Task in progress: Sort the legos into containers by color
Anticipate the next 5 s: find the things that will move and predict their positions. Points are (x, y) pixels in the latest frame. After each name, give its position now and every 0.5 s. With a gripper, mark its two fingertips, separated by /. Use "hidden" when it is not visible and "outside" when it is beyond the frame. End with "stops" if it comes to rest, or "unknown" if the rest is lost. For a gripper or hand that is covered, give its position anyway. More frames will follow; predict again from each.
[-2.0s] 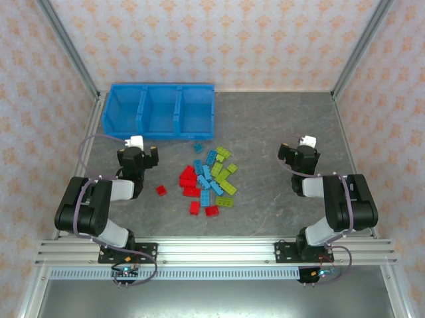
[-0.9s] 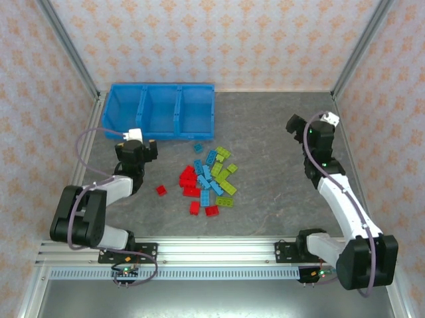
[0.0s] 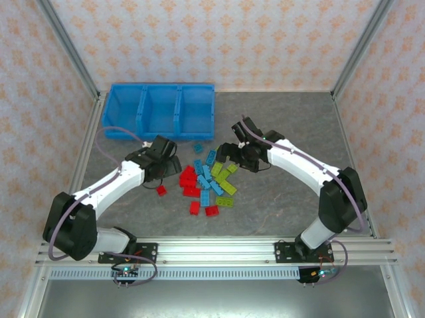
small red lego brick: (161, 191) (161, 191) (161, 191) hidden (127, 116) (129, 120) hidden hidden hidden hidden hidden
small green lego brick: hidden hidden hidden (220, 158) (220, 158) (220, 158) (220, 158) hidden hidden hidden (197, 129)
robot's left gripper: (155, 172)/(174, 166) (154, 191)/(166, 187) (151, 172)/(157, 170) (116, 111)/(120, 107) (120, 115)/(128, 109) (125, 100)/(134, 93) (138, 134)/(159, 136) (137, 140)/(160, 144) (131, 140)/(154, 143) (129, 141)/(155, 145) (132, 142)/(158, 147)
robot's right gripper: (221, 159)/(243, 166) (220, 160)/(242, 167) (219, 158)/(242, 164) (218, 152)/(241, 159) (222, 152)/(244, 159) (221, 154)/(243, 160) (214, 152)/(228, 157) (218, 155)/(226, 159) (218, 135)/(224, 137) (190, 110)/(196, 109) (184, 111)/(195, 109)

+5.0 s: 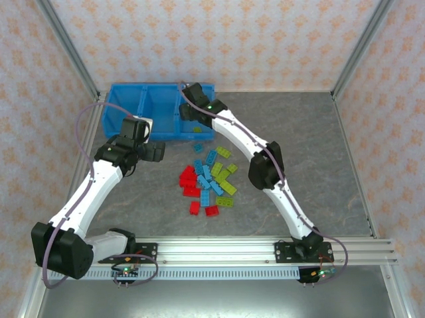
small blue lego brick: (198, 148) (198, 148) hidden hidden hidden hidden (169, 117) hidden hidden hidden hidden
robot's left gripper: (132, 142)/(158, 147) (150, 146)/(174, 142) (190, 150)/(208, 146) (194, 149)/(201, 148) (194, 145)/(199, 144) (160, 103)/(165, 101) (154, 105)/(168, 102) (156, 104)/(176, 103) (169, 125)/(192, 141) (165, 127)/(188, 143) (154, 122)/(180, 136)
robot's right gripper: (184, 111)/(195, 109) (225, 114)/(244, 111) (240, 126)/(260, 125) (241, 127)/(262, 126) (239, 128)/(259, 127) (238, 127)/(259, 127) (241, 128)/(261, 129) (230, 145)/(249, 147) (227, 166)/(242, 170) (235, 168)/(243, 171) (221, 123)/(226, 124)

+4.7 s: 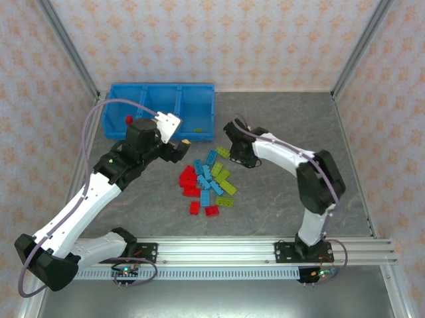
small blue lego brick: hidden hidden hidden hidden hidden (171, 117) hidden hidden (171, 117) (170, 112) (170, 108)
long blue lego brick: (199, 167) (199, 167) (199, 167) (199, 167) (199, 167) (199, 167) (192, 150) (180, 123) (171, 113) hidden hidden
robot's left gripper: (161, 125)/(185, 140) (152, 122)/(178, 136) (151, 123)/(176, 136) (158, 128)/(180, 130) (182, 164)/(196, 161) (189, 162)/(201, 160) (193, 163)/(200, 162) (174, 117)/(180, 115) (157, 102)/(164, 100) (149, 102)/(159, 99) (160, 130)/(175, 135)
robot's right gripper: (239, 159)/(243, 161) (205, 108)/(210, 109) (190, 113)/(200, 112) (222, 118)/(241, 117) (242, 129)/(269, 130) (241, 133)/(267, 134) (239, 134)/(265, 136) (224, 141)/(248, 144) (224, 145)/(247, 149) (227, 150)/(250, 151) (220, 159)/(236, 151)

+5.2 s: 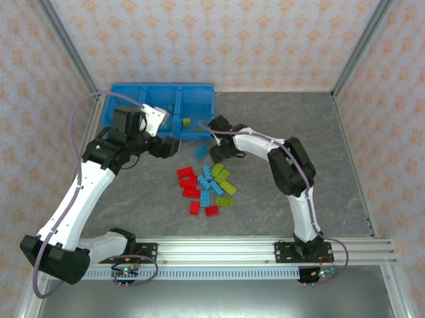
long green lego brick: hidden hidden (205, 101) (202, 112) (200, 119) stops
long blue lego brick: (201, 152) (192, 149) (192, 149) (192, 149) (192, 149) hidden hidden hidden (164, 117) hidden hidden
robot's left gripper: (157, 131)/(177, 141) (155, 134)/(178, 146) (144, 130)/(170, 140) (146, 132)/(170, 141) (161, 137)/(184, 146) (179, 149)/(197, 156) (190, 151)/(196, 153) (174, 125)/(180, 126) (155, 103)/(161, 101) (151, 106)/(162, 102) (150, 121)/(169, 127)
robot's right gripper: (218, 157)/(232, 150) (226, 157)/(231, 155) (210, 111)/(215, 111) (190, 114)/(200, 113) (204, 119)/(219, 117) (228, 141)/(250, 138) (227, 142)/(249, 140) (226, 140)/(248, 139) (226, 139)/(248, 139) (226, 140)/(248, 141) (220, 162)/(237, 165)

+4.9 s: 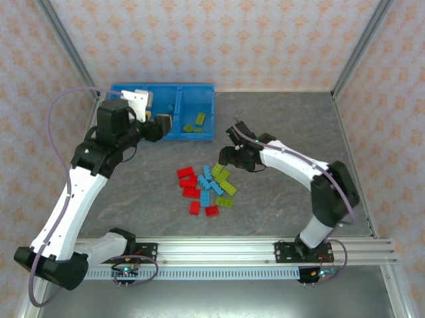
long green lego brick: (216, 169) (216, 169) (218, 167) hidden hidden hidden (193, 125) stops
robot's left gripper: (151, 114)/(168, 117) (150, 129)/(170, 138) (149, 129)/(169, 139) (146, 129)/(166, 138) (138, 130)/(160, 137) (133, 130)/(156, 136) (168, 164)/(186, 159) (175, 172)/(195, 167) (177, 173)/(190, 170) (128, 123)/(141, 115) (119, 112)/(132, 105)
robot's right gripper: (224, 161)/(242, 164) (215, 163)/(229, 166) (217, 166)/(223, 167) (215, 143)/(217, 144) (190, 101)/(195, 101) (188, 101)/(198, 100) (230, 129)/(255, 126) (230, 136)/(255, 134) (223, 141)/(247, 139) (210, 158)/(230, 157) (214, 153)/(234, 153)

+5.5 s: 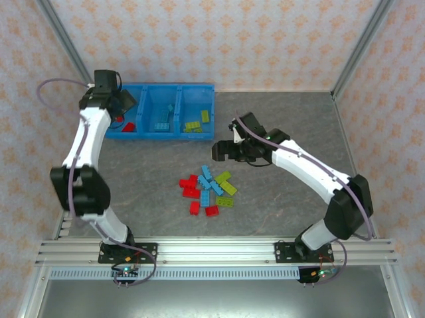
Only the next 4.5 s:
long blue lego brick: (207, 173) (207, 173) (210, 170) (193, 144) (170, 111) (169, 125) stops
robot's left gripper: (115, 113)/(129, 102) (145, 134)/(169, 142) (146, 147)/(168, 162) (120, 144)/(148, 153) (116, 144)/(145, 151) (118, 143)/(146, 151) (124, 140)/(152, 141) (165, 183)/(183, 175) (174, 183)/(196, 183) (178, 182)/(192, 184)
robot's right gripper: (216, 155)/(237, 155) (200, 164)/(217, 163) (207, 170)/(210, 170) (195, 119)/(198, 119) (169, 105)/(172, 104) (161, 106)/(169, 104) (198, 115)/(215, 110) (219, 147)/(239, 143) (217, 149)/(237, 145) (213, 153)/(233, 149)

